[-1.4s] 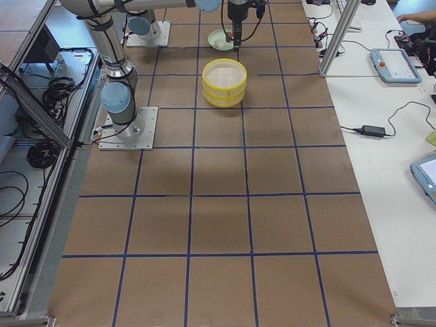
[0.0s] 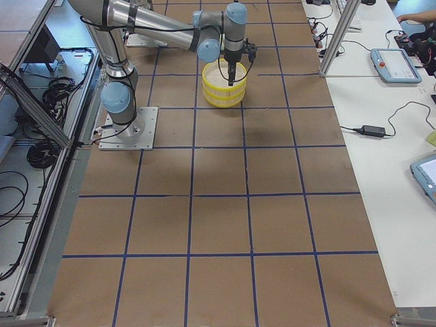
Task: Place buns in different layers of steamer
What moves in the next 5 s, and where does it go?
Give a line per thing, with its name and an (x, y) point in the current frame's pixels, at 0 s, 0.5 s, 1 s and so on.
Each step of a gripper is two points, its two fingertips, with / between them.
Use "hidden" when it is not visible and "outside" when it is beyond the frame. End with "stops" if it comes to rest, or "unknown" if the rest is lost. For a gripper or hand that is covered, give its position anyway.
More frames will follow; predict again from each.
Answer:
yellow upper steamer layer: (224, 78) (224, 78) (224, 78) (225, 77) (227, 78) (230, 84) (233, 98) (233, 105) (234, 113) stops
white bun: hidden hidden hidden hidden hidden hidden hidden hidden (226, 31) (226, 31) (224, 47)
robot's left gripper: outside/(235, 4) (234, 18)/(236, 26) (230, 30)/(233, 37) (226, 35)/(228, 43) (225, 35)/(228, 42) (223, 36)/(226, 44) (220, 38)/(223, 45) (222, 41)/(223, 44) (228, 31)/(228, 32) (229, 29)/(230, 29) (228, 52)/(228, 53)
robot's right gripper: (231, 71)/(231, 84) (230, 81)/(230, 93) (227, 86)/(227, 95) (226, 89)/(226, 94) (226, 91)/(226, 92) (230, 96)/(230, 97) (233, 117)/(233, 118) (231, 127)/(231, 129) stops

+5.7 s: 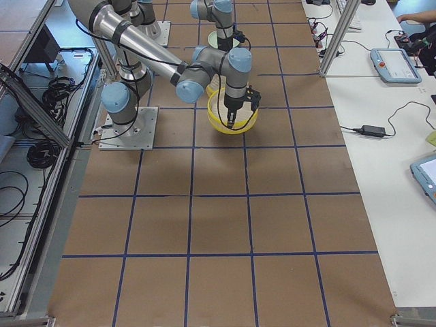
yellow upper steamer layer: (233, 112) (233, 111) (234, 111) (233, 111) (233, 111) (233, 108) (234, 98) (233, 90) (231, 83) (229, 75) (229, 74)
robot's left gripper: (225, 69)/(229, 73) (231, 52)/(236, 60) (236, 31)/(240, 39) (228, 29)/(230, 37) (226, 29)/(228, 36) (227, 29)/(229, 37) (227, 31)/(229, 38) (228, 35)/(228, 37) (232, 29)/(233, 30) (237, 20)/(237, 21) (239, 8)/(239, 9)
robot's right gripper: (230, 127)/(230, 128) (231, 126)/(231, 127) (231, 125)/(231, 127) (231, 125)/(231, 127) (231, 126)/(231, 127) (231, 125)/(231, 127) (233, 114)/(233, 115) (231, 87)/(231, 88) (229, 87)/(229, 88) stops

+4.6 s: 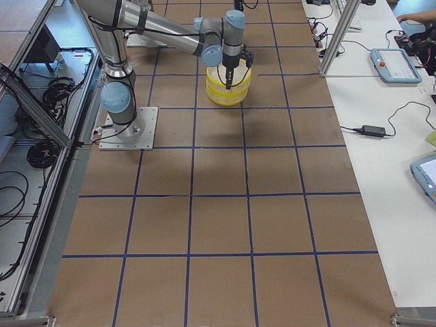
robot's left gripper: (237, 20)/(238, 20) (238, 5)/(239, 6) outside outside outside outside outside outside outside outside (231, 11)/(232, 12)
robot's right gripper: (228, 88)/(228, 89) (228, 89)/(228, 89) (228, 88)/(228, 89) (228, 88)/(228, 89) (229, 87)/(229, 88) (226, 89)/(226, 90) (226, 89)/(226, 90) (227, 90)/(227, 91) (229, 86)/(229, 91) (234, 56)/(234, 68) (232, 38)/(232, 51)

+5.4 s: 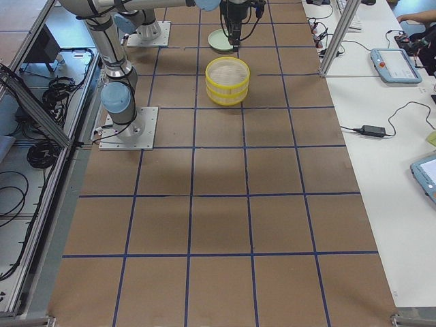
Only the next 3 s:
robot's left gripper: (231, 38)/(232, 39) (231, 59)/(231, 60) (228, 55)/(234, 62) (239, 29)/(243, 37) outside outside outside

